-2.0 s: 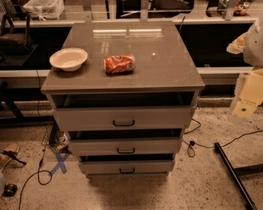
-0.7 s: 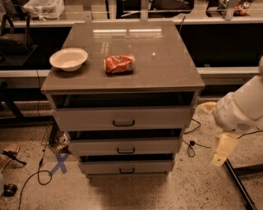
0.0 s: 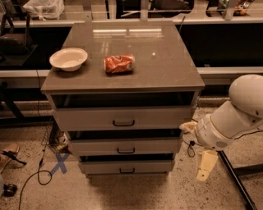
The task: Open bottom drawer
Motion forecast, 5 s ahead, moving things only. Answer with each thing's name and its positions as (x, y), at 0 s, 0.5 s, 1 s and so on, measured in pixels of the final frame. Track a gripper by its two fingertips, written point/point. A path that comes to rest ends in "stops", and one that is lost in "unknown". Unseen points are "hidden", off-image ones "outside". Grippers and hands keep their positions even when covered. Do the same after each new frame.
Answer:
robot gripper with yellow fingers: (180, 127)/(201, 180) (172, 140)/(188, 189) (165, 147)/(179, 194) (158, 152)/(171, 196) (151, 156)/(164, 198) (149, 159)/(161, 199) (147, 162)/(159, 200) (151, 165)/(160, 201) (151, 164)/(158, 200) (150, 162)/(155, 197) (149, 160)/(152, 193)

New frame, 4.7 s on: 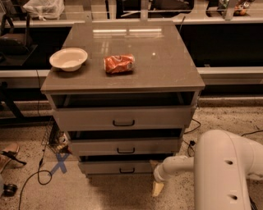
robot gripper with yellow fingers: (150, 161)/(154, 196) (148, 159)/(151, 191) (146, 157)/(148, 187) (145, 157)/(145, 180) (145, 162)/(145, 176) (146, 167)/(147, 175) (147, 167)/(147, 176) (147, 167)/(147, 175) (148, 162)/(148, 181) (149, 158)/(149, 188) (148, 159)/(148, 189)

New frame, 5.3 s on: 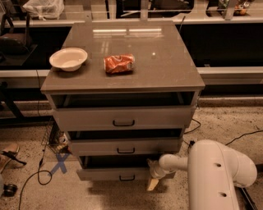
grey drawer with black handle: (126, 168) (126, 169) (126, 171) (126, 172) stops
robot gripper with yellow fingers: (148, 160)/(148, 190) (147, 165)/(148, 185) (148, 169)/(148, 182) (149, 172)/(149, 185) (150, 176)/(150, 187) (150, 176)/(150, 187) (150, 176)/(150, 187) (151, 174)/(151, 191) (152, 168)/(153, 202) (151, 172)/(151, 200) (149, 176)/(149, 197)

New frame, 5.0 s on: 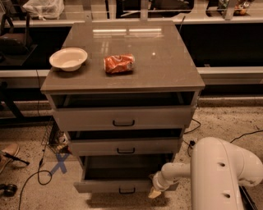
grey drawer with black handle: (126, 174) (126, 176) (126, 178) (126, 178) (126, 179) (126, 179) (126, 179) (126, 180) (126, 182) (127, 184) (127, 185)
robot gripper with yellow fingers: (149, 176)/(149, 197) (150, 180)/(150, 197) (150, 184)/(150, 197) (150, 184)/(150, 196) (151, 184)/(150, 200) (151, 182)/(152, 206) (152, 176)/(154, 208) (150, 184)/(152, 208) (151, 192)/(151, 205) (151, 197)/(152, 208) (152, 199)/(153, 208)

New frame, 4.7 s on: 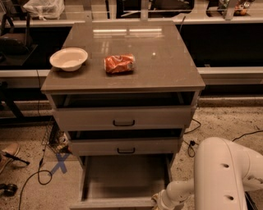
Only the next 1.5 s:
robot gripper with yellow fingers: (152, 198)/(153, 208) (152, 199)/(153, 208) (152, 201)/(154, 208) (157, 193)/(159, 208)

